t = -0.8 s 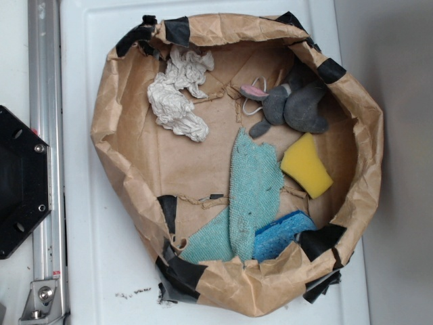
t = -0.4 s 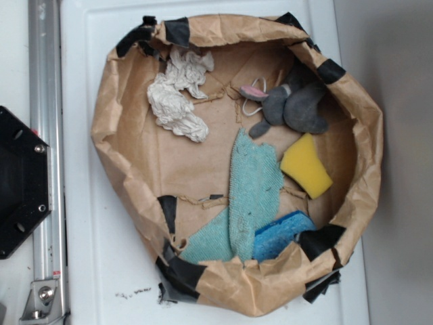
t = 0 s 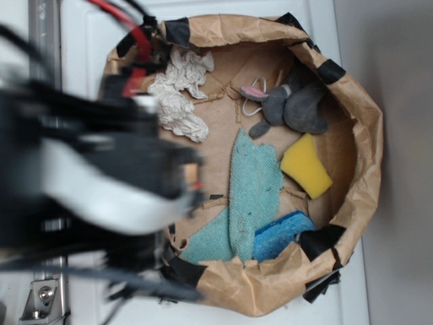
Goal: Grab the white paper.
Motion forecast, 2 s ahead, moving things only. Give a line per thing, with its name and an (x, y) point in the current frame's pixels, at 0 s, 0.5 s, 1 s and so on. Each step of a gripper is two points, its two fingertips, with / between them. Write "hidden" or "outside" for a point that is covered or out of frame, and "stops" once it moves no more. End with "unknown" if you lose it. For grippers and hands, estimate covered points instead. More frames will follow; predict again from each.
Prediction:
black robot gripper: (135, 115)/(139, 238) (190, 88)/(183, 201) (185, 79)/(179, 178) (181, 84)/(176, 155) (224, 107)/(221, 149)

